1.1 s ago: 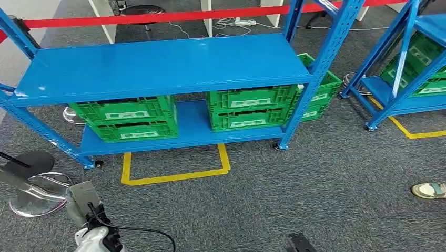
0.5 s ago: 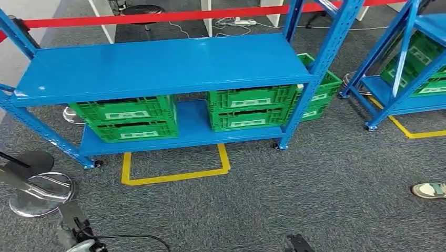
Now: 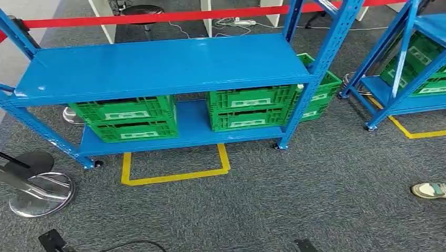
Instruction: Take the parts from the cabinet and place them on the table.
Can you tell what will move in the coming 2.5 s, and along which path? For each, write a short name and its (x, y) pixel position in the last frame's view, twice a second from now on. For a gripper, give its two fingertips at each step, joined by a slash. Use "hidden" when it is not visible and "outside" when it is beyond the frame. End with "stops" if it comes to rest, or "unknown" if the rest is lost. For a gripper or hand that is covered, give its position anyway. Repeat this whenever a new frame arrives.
left gripper: (47, 233)/(50, 251) (54, 237)/(57, 251) (62, 241)/(65, 251) (69, 244)/(72, 251) (90, 243)/(90, 251) (111, 242)/(109, 251)

